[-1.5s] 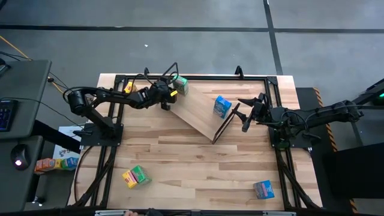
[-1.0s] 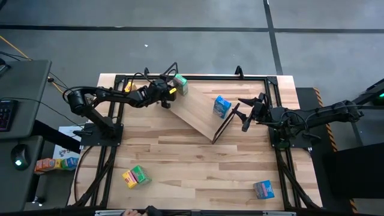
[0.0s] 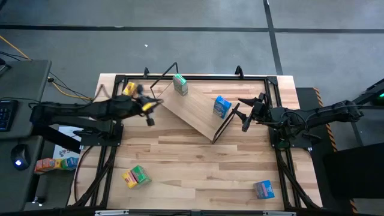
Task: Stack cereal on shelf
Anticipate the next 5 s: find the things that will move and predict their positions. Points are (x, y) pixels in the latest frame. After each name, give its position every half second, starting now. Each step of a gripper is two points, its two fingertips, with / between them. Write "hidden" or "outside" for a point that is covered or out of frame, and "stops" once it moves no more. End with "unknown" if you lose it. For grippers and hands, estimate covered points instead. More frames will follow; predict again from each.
yellow cereal box: (130, 91) (130, 91) (130, 91) (131, 92) (131, 93) (131, 93) (132, 95) (140, 110) (159, 115) (188, 106) (198, 98)
robot's left gripper: (162, 99)/(163, 100) (130, 75)/(139, 81) (124, 78)/(133, 82) (120, 84)/(130, 87) (124, 85)/(134, 88) (124, 88)/(133, 91) (126, 91)/(131, 93) (126, 94)/(129, 95) (159, 113)/(160, 116) (189, 101)/(189, 106) (197, 92)/(196, 96)

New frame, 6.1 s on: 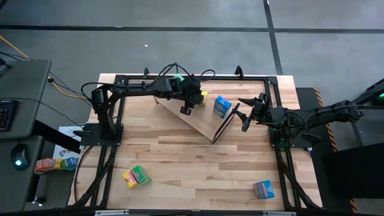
robot's left gripper: (200, 94)/(197, 101) (200, 91)/(197, 100) (202, 89)/(200, 97) (201, 90)/(198, 98) (200, 90)/(198, 98) (200, 90)/(198, 98) (195, 83)/(194, 93) (177, 94)/(176, 104) (165, 92)/(165, 102) (162, 89)/(163, 99) (163, 89)/(164, 99)
robot's right gripper: (233, 109)/(238, 100) (233, 109)/(238, 100) (233, 109)/(238, 100) (233, 109)/(238, 100) (233, 109)/(238, 100) (233, 109)/(238, 100) (233, 109)/(238, 100) (233, 109)/(238, 100) (233, 103)/(238, 95) (215, 81)/(215, 81) (209, 83)/(209, 83)

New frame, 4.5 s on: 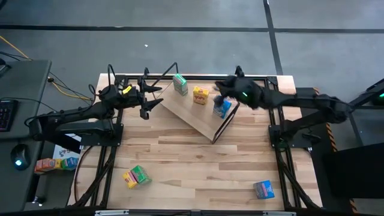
robot's right gripper: (215, 81)/(215, 81) (209, 83)/(209, 83) (209, 88)/(209, 88) (210, 91)/(210, 91) (208, 92)/(208, 92) (209, 93)/(209, 93) (220, 87)/(220, 87) (227, 99)/(227, 99) (229, 99)/(229, 98) (226, 104)/(227, 95) (225, 107)/(225, 97)

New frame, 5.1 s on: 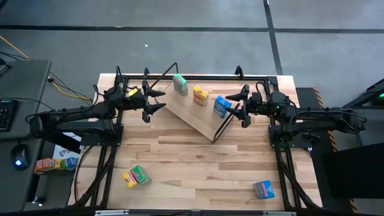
robot's left gripper: (166, 94)/(166, 104) (170, 119)/(165, 129) (158, 154)/(151, 164) (151, 173)/(145, 183) (147, 174)/(142, 182) (143, 177)/(143, 178) (135, 178)/(135, 178) (138, 174)/(138, 174) (144, 168)/(144, 168) (146, 165)/(146, 165) (142, 169)/(142, 169)

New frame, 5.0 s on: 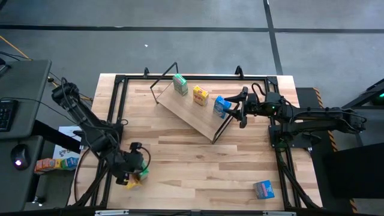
robot's left gripper: (142, 169)/(142, 169) (138, 171)/(138, 171) (142, 165)/(141, 168) (140, 167)/(135, 177) (138, 165)/(134, 176) (139, 167)/(134, 177) (138, 170)/(133, 179) (143, 161)/(140, 171) stops

